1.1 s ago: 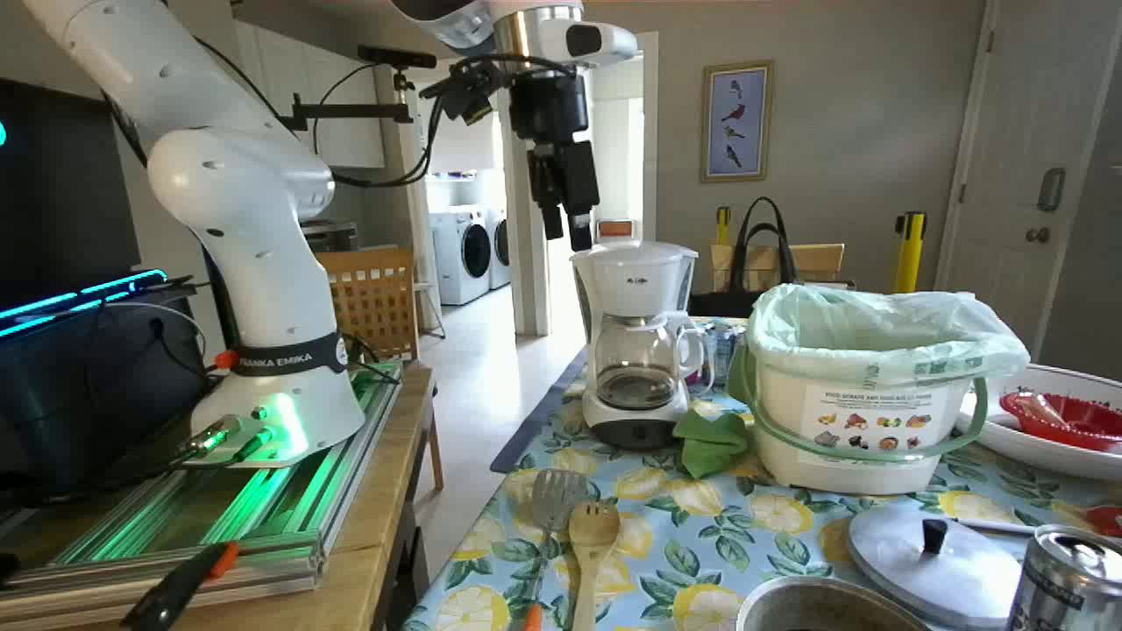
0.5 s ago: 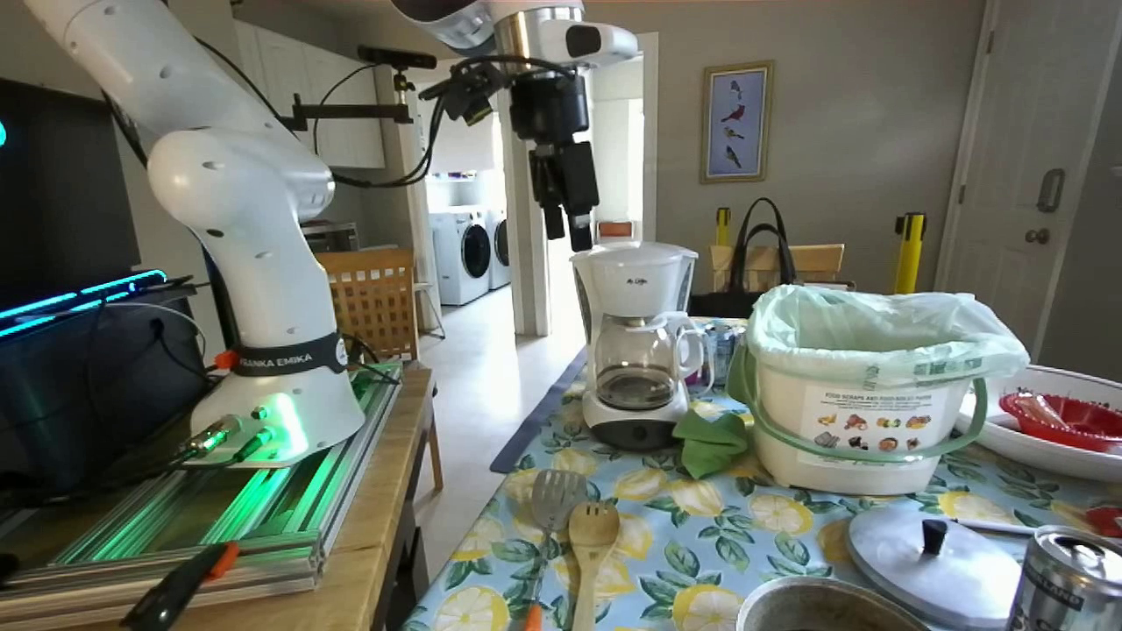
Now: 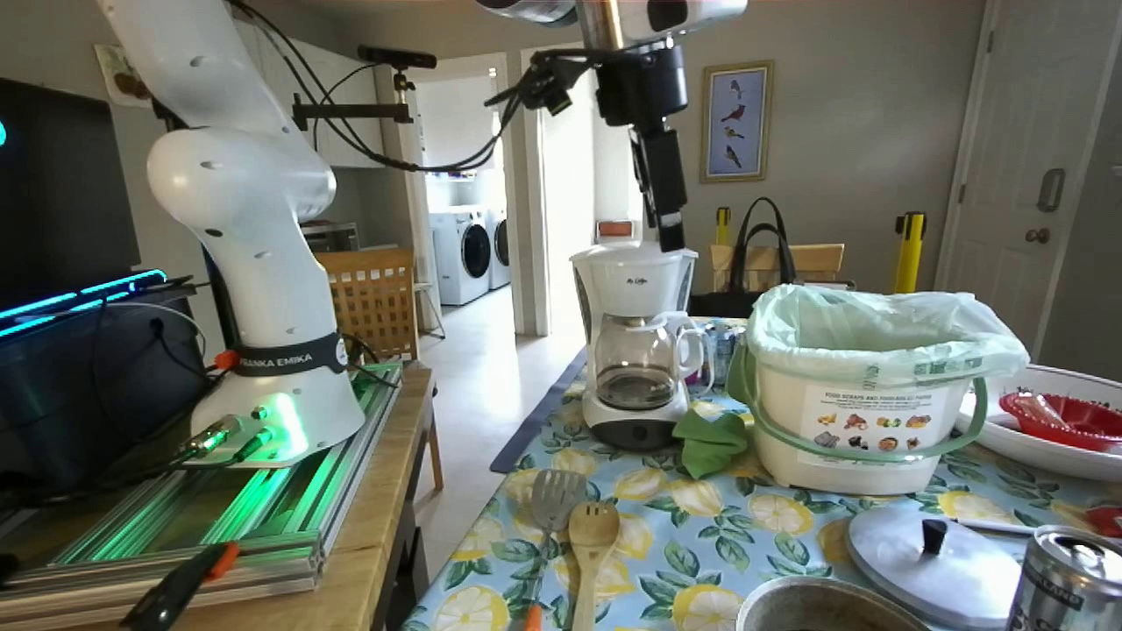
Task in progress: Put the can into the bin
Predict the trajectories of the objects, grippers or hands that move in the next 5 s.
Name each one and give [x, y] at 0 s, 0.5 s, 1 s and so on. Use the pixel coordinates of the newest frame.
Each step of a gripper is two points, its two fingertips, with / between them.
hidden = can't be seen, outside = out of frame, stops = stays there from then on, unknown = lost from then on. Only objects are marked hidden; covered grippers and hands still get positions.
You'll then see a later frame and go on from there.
gripper: [672, 250]/[660, 228] [743, 256]/[723, 235] [744, 256]/[724, 235] [765, 256]/[749, 236] [871, 308]/[849, 284] [985, 369]/[933, 341] [1021, 444]/[967, 396] [1107, 493]/[1023, 433] outside/[1028, 473] outside/[1035, 507] outside/[1062, 537]

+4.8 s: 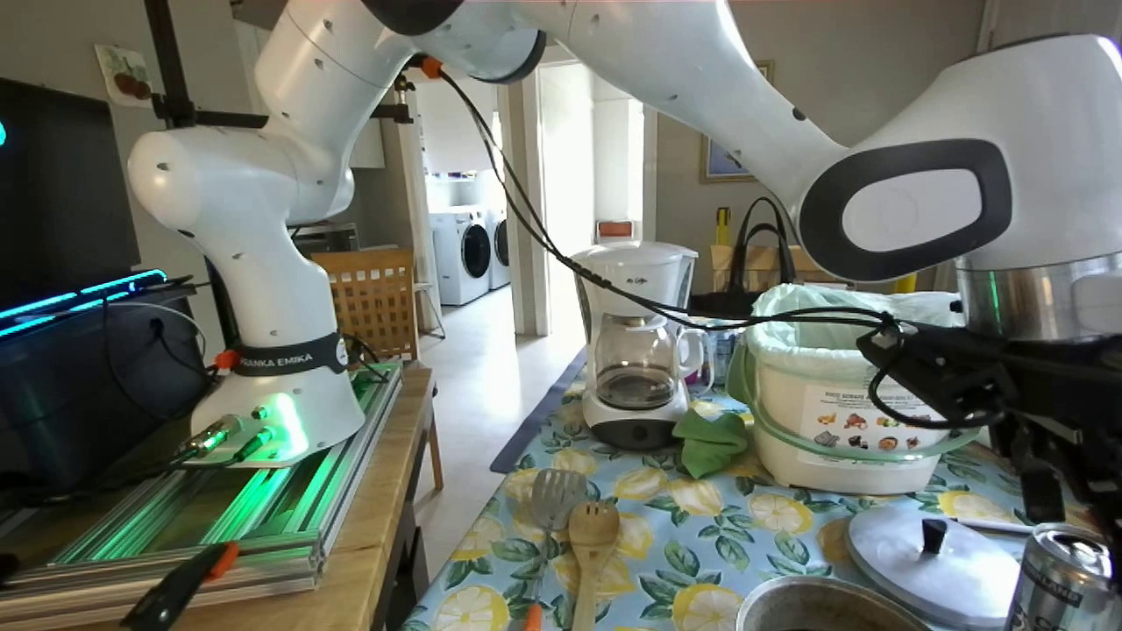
silver cold brew coffee can: [1059, 598] [1077, 588] [1043, 509] [983, 394] [922, 279] [872, 287] [831, 299] [840, 336] [850, 372] [854, 385] [856, 389]
gripper: outside/[1047, 524] outside/[1077, 533] outside [1115, 289]/[1047, 278] [957, 214]/[913, 212] [867, 204]/[832, 203] [857, 257]/[823, 252] [870, 310]/[836, 301] [878, 330]/[842, 319] [897, 326]/[843, 311] [892, 329]/[839, 312]

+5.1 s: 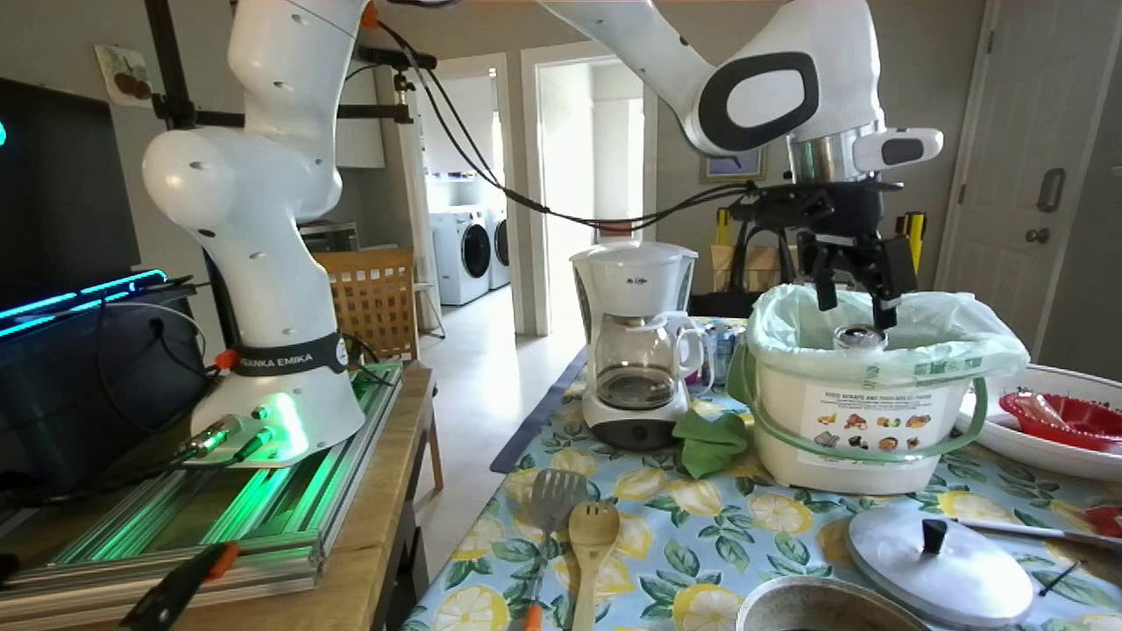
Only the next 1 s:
gripper: [884, 327]/[831, 310] [842, 304]/[788, 290] [794, 316]/[746, 297]

